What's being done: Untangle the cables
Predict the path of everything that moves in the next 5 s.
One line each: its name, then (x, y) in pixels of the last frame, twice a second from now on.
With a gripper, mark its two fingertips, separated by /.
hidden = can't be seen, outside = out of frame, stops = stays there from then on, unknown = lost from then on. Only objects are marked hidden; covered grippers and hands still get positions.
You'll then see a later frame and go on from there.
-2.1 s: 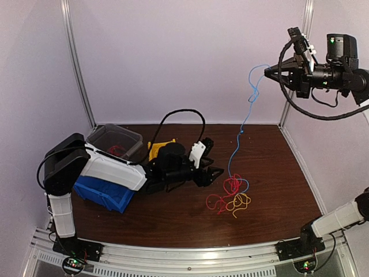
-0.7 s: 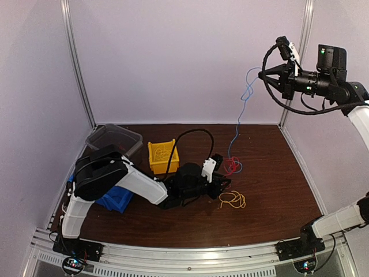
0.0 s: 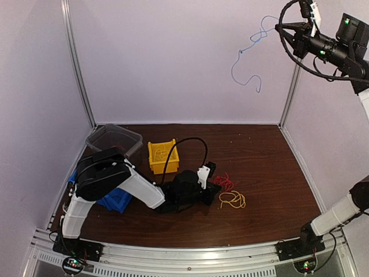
blue cable: (252, 52) (241, 99) (247, 112) (241, 118) (239, 127) (223, 129) (195, 133) (133, 143) (104, 155) (100, 166) (104, 172)
robot's left gripper: (220, 188)/(220, 188) (221, 178)/(230, 185) (212, 164)/(224, 175) (230, 154)/(241, 165) (225, 153)/(225, 153) (189, 158)/(189, 158) (144, 135)/(144, 135) (124, 122)/(124, 122) (82, 120)/(82, 120) (78, 134)/(78, 134) (83, 142)/(83, 142)
robot's right gripper: (276, 28)/(276, 28) (263, 67)/(263, 67) (262, 83)/(262, 83) (260, 92)/(260, 92) (261, 96)/(261, 96) (271, 96)/(271, 96) (260, 127)/(261, 126) (243, 151)/(243, 142) (244, 162)/(247, 153) stops

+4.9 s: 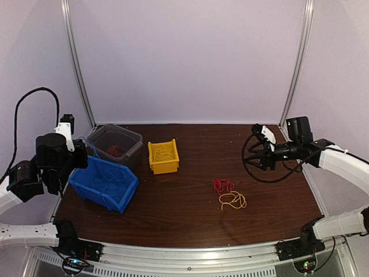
blue cable: (104, 171) (104, 179) (104, 181) (105, 184) stops
yellow cable: (233, 200) (233, 200) (233, 200) (233, 200) (233, 200) (233, 200) (233, 200) (233, 200) (227, 180) (227, 166) (226, 163)
robot's left gripper: (82, 141)/(82, 141) (86, 151)/(86, 151) (88, 162)/(88, 162) (84, 166)/(99, 164) (125, 138)/(136, 139) (165, 159)/(175, 162) (167, 158)/(177, 162) (167, 158)/(177, 162) (175, 162)/(183, 165) (199, 170)/(206, 178) (216, 180)/(220, 185)
robot's right gripper: (245, 160)/(249, 150) (245, 160)/(249, 150) (245, 160)/(249, 150) (244, 162)/(248, 152) (243, 169)/(245, 160) (246, 209)/(245, 203) (240, 212)/(240, 203) (237, 211)/(236, 204) (229, 188)/(229, 188) (228, 151)/(228, 151) (228, 152)/(228, 152)

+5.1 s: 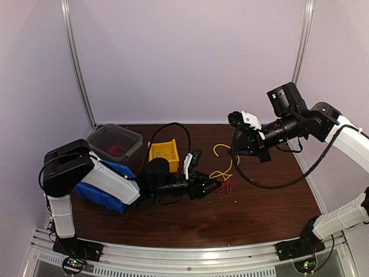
yellow cable: (225, 163) (227, 151) (226, 142) (229, 139) (229, 139) (229, 140) (229, 139) (230, 137) (236, 125) (227, 123) (212, 126)
robot's left gripper: (216, 179)/(221, 183) (216, 172)/(220, 177) (218, 164)/(222, 170) (224, 154)/(228, 158) (215, 159)/(219, 163) (219, 155)/(221, 158) (216, 158)/(219, 162) (218, 159)/(219, 160) (215, 162)/(215, 162) (189, 175)/(189, 175) (140, 156)/(140, 156)
robot's right gripper: (229, 152)/(229, 152) (229, 137)/(229, 137) (229, 125)/(229, 125) (230, 123)/(230, 123) (232, 122)/(232, 122) (233, 123)/(233, 123) (234, 122)/(234, 122) (234, 123)/(234, 123) (239, 110)/(239, 110) (265, 66)/(265, 66) (282, 84)/(282, 84)

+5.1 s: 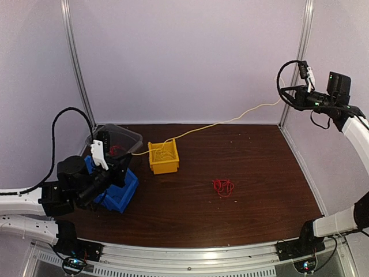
yellow cable: (208, 126) (187, 123) (168, 126) (150, 134) (152, 136) (162, 146) (166, 150) (166, 149) (161, 147) (165, 150) (165, 153)
robot's left gripper: (130, 154)/(130, 154) (98, 122)/(98, 122) (115, 96)/(115, 96) (123, 88)/(123, 88) (132, 95)/(132, 95) (149, 110)/(149, 110) (153, 128)/(153, 128) (147, 134)/(147, 134) (135, 111)/(135, 111) (155, 129)/(155, 129) (167, 143)/(167, 143)
robot's right gripper: (281, 91)/(281, 91) (264, 115)/(264, 115) (204, 129)/(204, 129) (171, 142)/(171, 142) (169, 148)/(173, 146) (206, 139)/(209, 136) (240, 146)/(243, 141) (243, 157)/(245, 152) stops

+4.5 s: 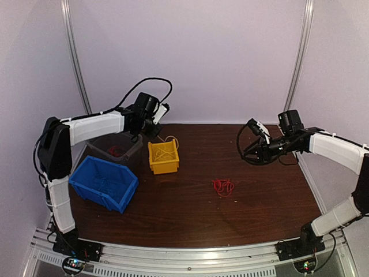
red cable: (223, 187) (223, 187) (223, 187) (223, 187) (223, 187) (222, 187) (222, 186) (225, 180) (228, 165) (226, 149) (227, 146)
robot's left gripper: (154, 128)/(154, 128) (166, 141)/(166, 141) (163, 149)/(166, 153) (161, 117)/(170, 124) (191, 152)/(197, 158) (190, 162)/(197, 166) (190, 162)/(197, 166) (197, 170)/(204, 174) (212, 176)/(218, 180) (216, 181)/(222, 185) (217, 182)/(222, 184)
robot's right gripper: (242, 157)/(244, 152) (242, 157)/(244, 152) (242, 159)/(244, 154) (246, 170)/(249, 163) (242, 183)/(244, 177) (234, 190)/(236, 184) (231, 185)/(231, 184) (235, 168)/(235, 168) (240, 152)/(240, 152) (240, 123)/(240, 123) (240, 119)/(240, 119)

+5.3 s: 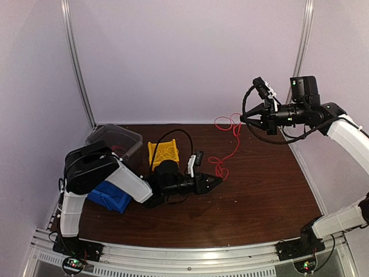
red cable: (227, 145) (231, 142) (236, 138) (234, 139) (217, 135) (204, 141) (193, 145) (173, 131) (165, 116) (129, 104) (128, 97)
robot's left gripper: (218, 179)/(222, 180) (222, 175)/(223, 175) (209, 180)/(209, 180) (186, 184)/(186, 184) (144, 167)/(144, 167) (121, 140)/(121, 140) (148, 121)/(148, 121) (153, 118)/(153, 118) (95, 43)/(95, 43) (111, 54)/(111, 54) (126, 51)/(126, 51)
robot's right gripper: (241, 119)/(241, 119) (241, 118)/(241, 118) (261, 94)/(261, 94) (295, 78)/(295, 78) (307, 95)/(307, 95) (300, 123)/(300, 123) (236, 141)/(236, 141) (222, 139)/(222, 139) (243, 158)/(243, 158) (239, 155)/(240, 149) (240, 163)/(240, 156)

